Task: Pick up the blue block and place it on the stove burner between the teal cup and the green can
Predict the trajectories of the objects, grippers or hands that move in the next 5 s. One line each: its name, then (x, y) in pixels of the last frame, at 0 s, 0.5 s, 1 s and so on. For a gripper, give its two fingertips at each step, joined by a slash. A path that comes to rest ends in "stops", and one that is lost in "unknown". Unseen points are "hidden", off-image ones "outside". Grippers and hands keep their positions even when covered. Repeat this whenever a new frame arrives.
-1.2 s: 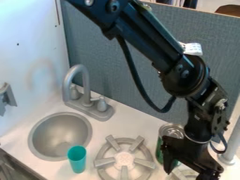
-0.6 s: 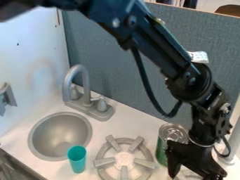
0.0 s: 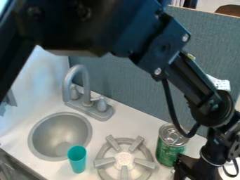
blue block: hidden hidden hidden hidden hidden hidden (187, 179) (167, 167) (139, 147) (123, 139) (123, 145)
black robot gripper: (177, 179)/(206, 179) outside outside outside outside outside (176, 179)/(195, 179) (155, 167)/(175, 178) (127, 147)/(147, 157) (113, 138)/(131, 148) (113, 144)/(130, 153)

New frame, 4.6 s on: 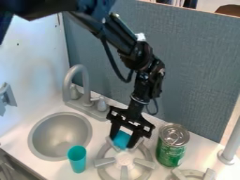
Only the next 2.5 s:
blue block: (122, 140) (123, 147) (124, 154) (125, 156) stops
black robot gripper: (112, 139)/(129, 148) (113, 145)/(130, 154) (115, 152)/(131, 160) (104, 151)/(123, 159) (86, 145)/(108, 154) (68, 138)/(93, 148)

